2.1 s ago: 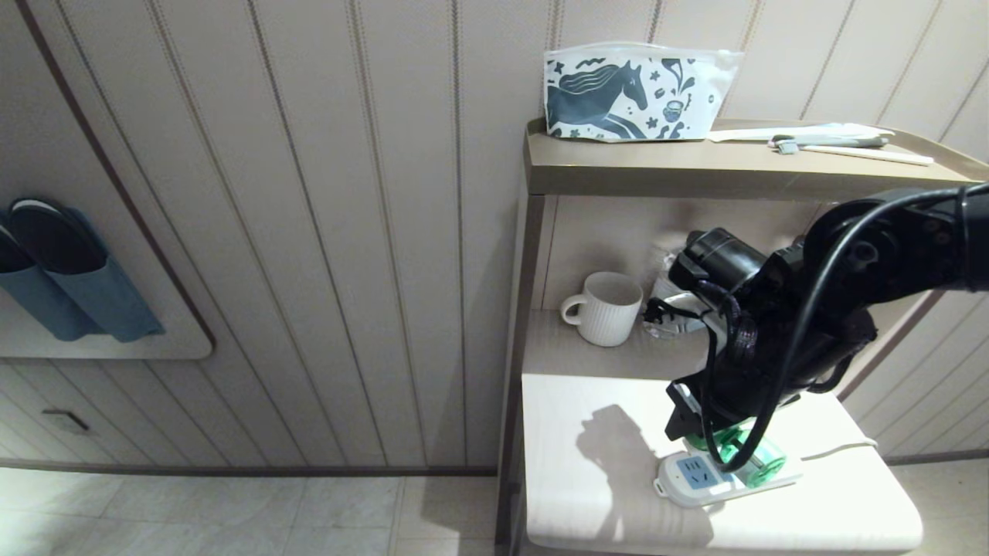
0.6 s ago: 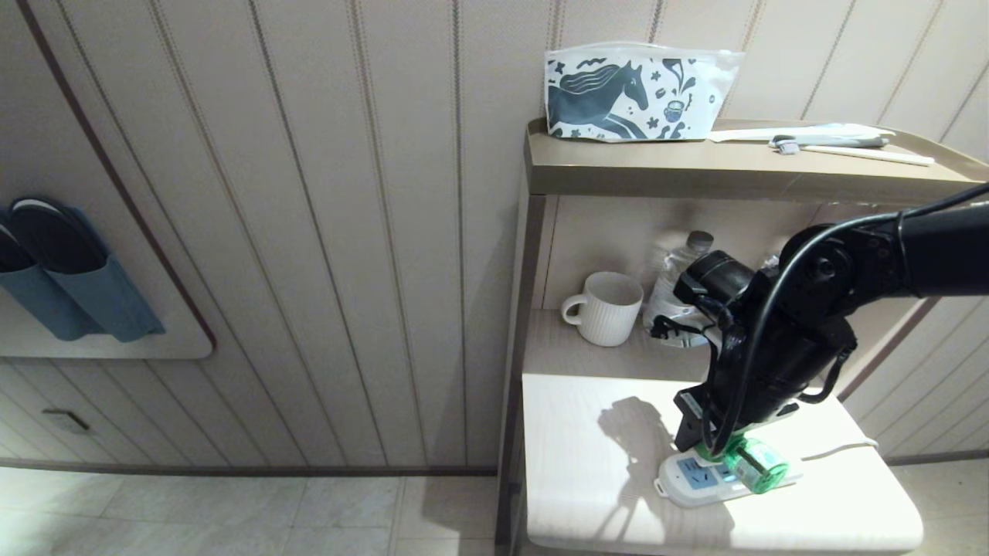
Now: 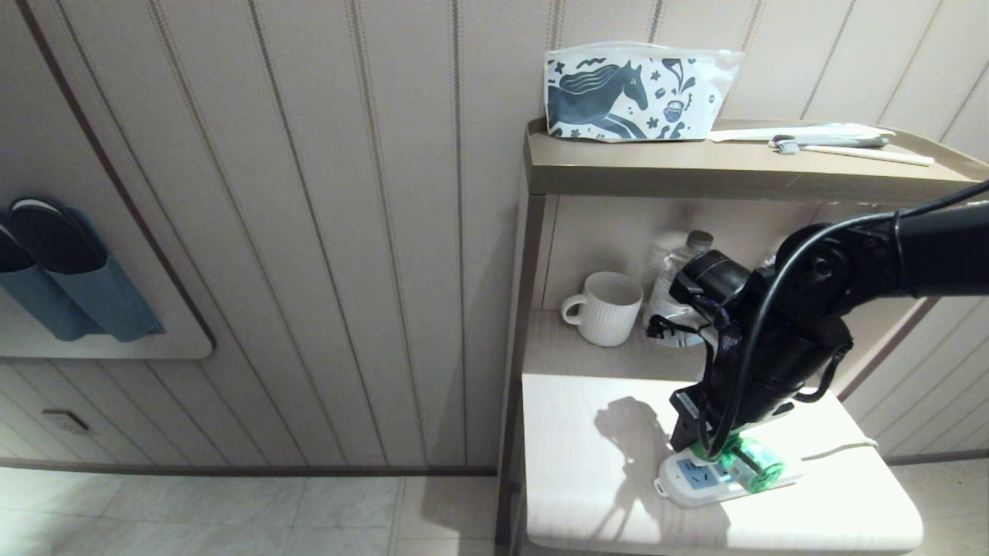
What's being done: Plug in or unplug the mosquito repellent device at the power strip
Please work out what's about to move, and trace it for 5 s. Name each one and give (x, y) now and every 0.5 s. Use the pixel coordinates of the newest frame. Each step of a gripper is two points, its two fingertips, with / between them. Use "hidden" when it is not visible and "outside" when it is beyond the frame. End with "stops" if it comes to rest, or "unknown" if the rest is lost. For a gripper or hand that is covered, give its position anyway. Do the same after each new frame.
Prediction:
robot's right gripper: (678, 456)/(715, 443) (677, 460)/(714, 446) (665, 456)/(701, 442) (664, 455)/(701, 443) (669, 460)/(706, 447) (675, 469)/(713, 456) (673, 474)/(711, 461) (670, 478)/(708, 466) (671, 478)/(709, 468) (676, 481)/(715, 471) (676, 482)/(715, 473)

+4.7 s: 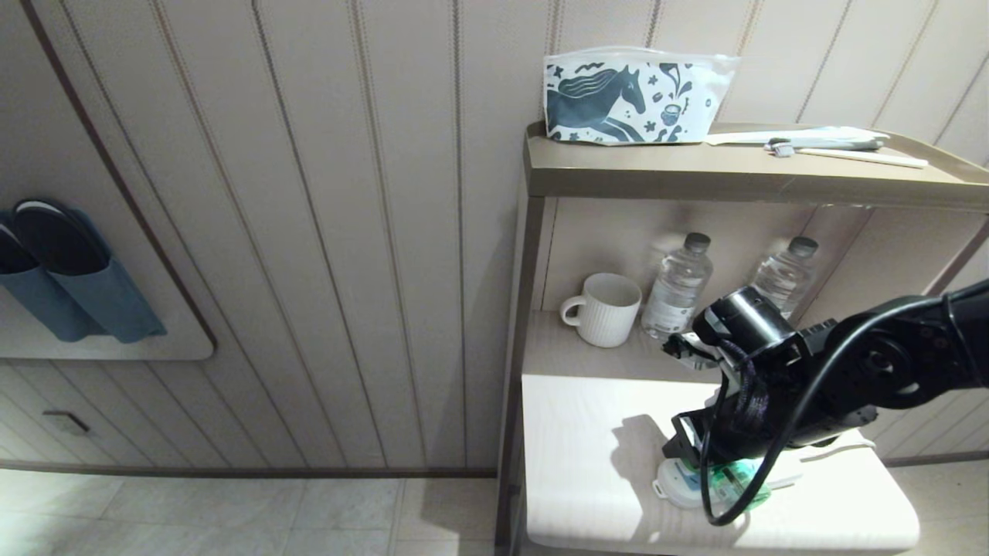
robot's right gripper: (679, 487)/(719, 477) (671, 472)/(711, 463) (671, 464)/(726, 450) (662, 450)/(729, 434) (666, 422)/(740, 405) (688, 398)/(767, 375) (713, 365)/(798, 340) (759, 344)/(853, 317) (858, 310)/(976, 291) outside (976, 554)/(980, 552)

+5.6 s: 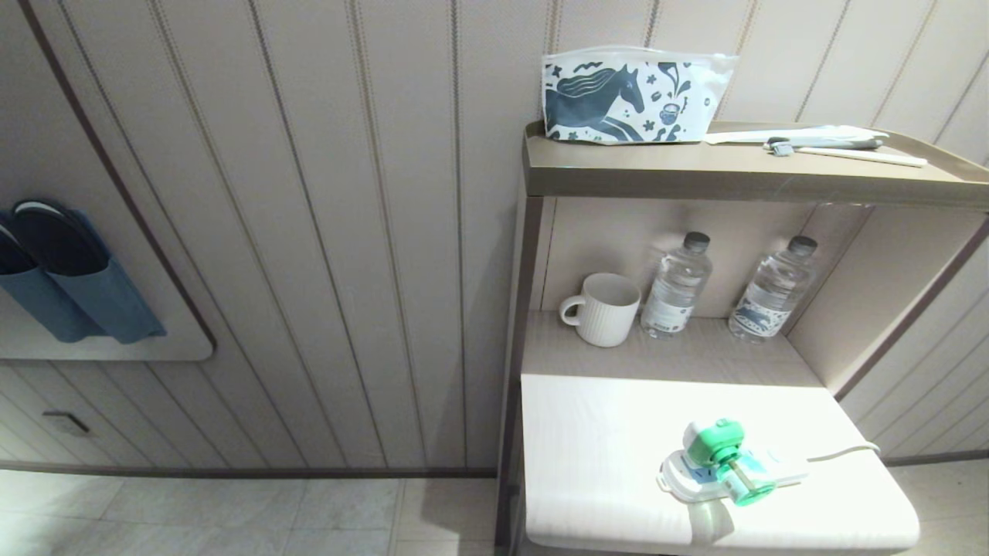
robot's right gripper: outside outside outside outside outside outside outside (933, 445)/(937, 444) (908, 500)/(912, 500) (909, 516)/(912, 515) (831, 509)/(845, 504)

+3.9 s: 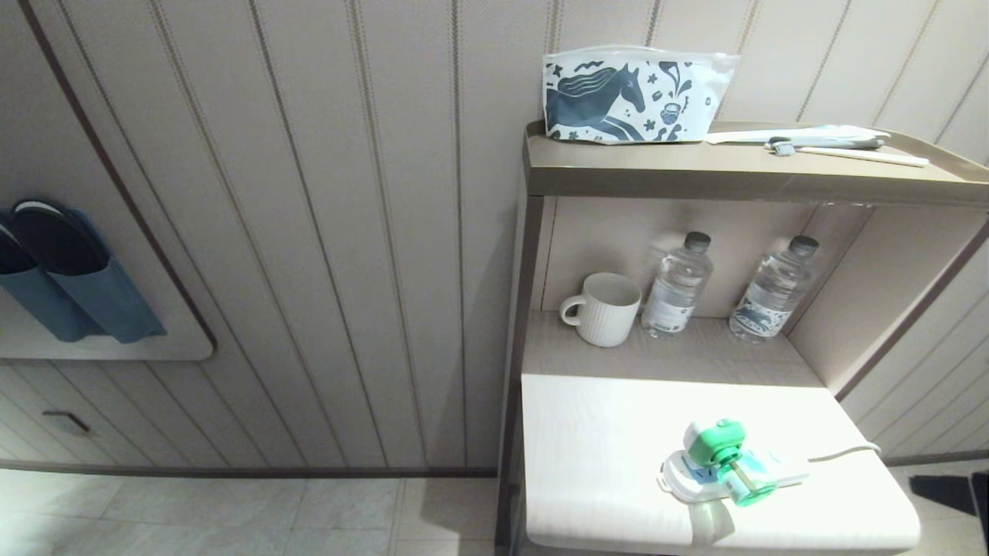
robot's right gripper: (906, 491)/(909, 490) (911, 516)/(915, 516) (846, 511)/(853, 509) (767, 476)/(819, 459) (720, 466)/(786, 444) (686, 461)/(754, 437) (674, 467)/(743, 442) (673, 460)/(742, 435) (683, 467)/(754, 439) (684, 476)/(755, 448) (702, 474)/(734, 461)

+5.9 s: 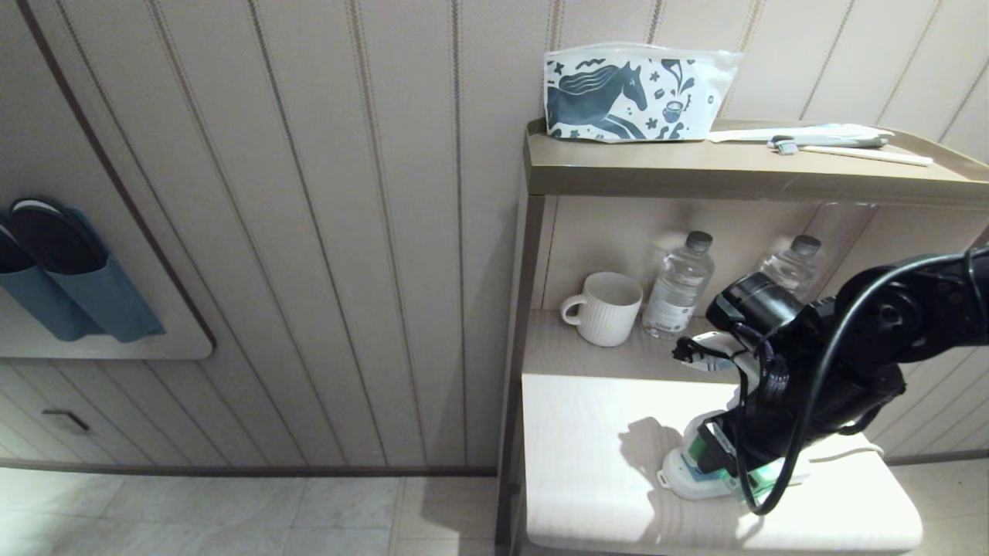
green mosquito repellent device: (729, 456) (703, 457) (670, 452) (651, 443) (644, 439) (639, 441) stops
white power strip: (736, 469) (710, 471) (679, 467) (661, 460) (654, 456) stops
robot's left gripper: outside outside (142, 527)/(144, 528) (288, 522)/(289, 524) (438, 499)/(439, 501) (524, 468)/(525, 470) (574, 485)/(576, 487) (585, 490)/(587, 491) (594, 486)/(596, 487) (590, 477)/(592, 478) (597, 471)/(599, 472)
robot's right gripper: (702, 474)/(729, 463) (686, 476)/(713, 463) (642, 475)/(668, 460) (625, 465)/(652, 451) (617, 461)/(643, 447) (611, 465)/(637, 451) stops

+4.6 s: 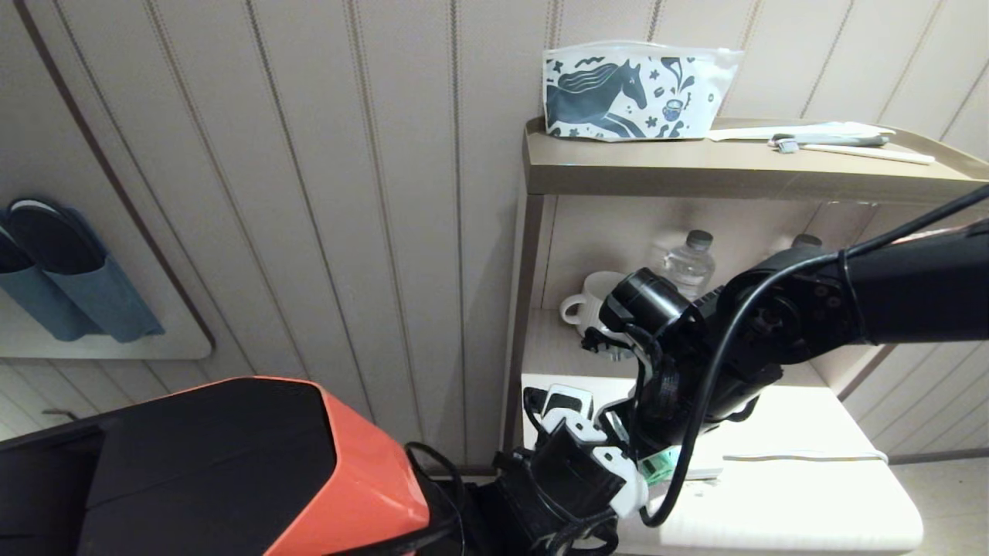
robot's left gripper: (591, 476)/(593, 476) (598, 472)/(599, 472) (605, 475)/(607, 476) (610, 478)/(611, 479) (600, 476)/(602, 477) (598, 479)/(600, 479) (598, 481)/(600, 482) (596, 479)/(598, 480) (603, 468)/(605, 469) (606, 460)/(608, 460) (597, 443)/(599, 443)

